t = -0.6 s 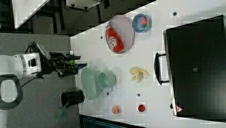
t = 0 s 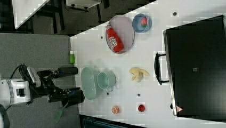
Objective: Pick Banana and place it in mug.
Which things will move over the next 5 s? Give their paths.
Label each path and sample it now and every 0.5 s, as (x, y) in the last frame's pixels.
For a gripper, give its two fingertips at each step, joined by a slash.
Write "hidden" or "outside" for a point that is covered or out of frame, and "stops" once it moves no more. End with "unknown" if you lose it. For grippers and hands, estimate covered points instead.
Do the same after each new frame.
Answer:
peeled yellow toy banana: (138, 74) (138, 74) (138, 74) (138, 74) (135, 71) (133, 68) (127, 67) (110, 71) (93, 74) (81, 77) (91, 78)
black robot gripper: (74, 72)/(80, 89) (96, 73)/(101, 84) (118, 74)/(122, 79) (136, 74)/(139, 76) (135, 73)/(138, 75) (134, 72)/(137, 74) (129, 72)/(132, 73) (113, 76)/(116, 77) (96, 81)/(99, 81) (85, 84)/(88, 85) (93, 84)/(96, 85)

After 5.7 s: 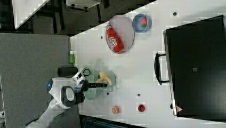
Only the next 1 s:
black robot gripper: (105, 85)/(107, 85) (93, 79)/(97, 81) (81, 74)/(87, 76)

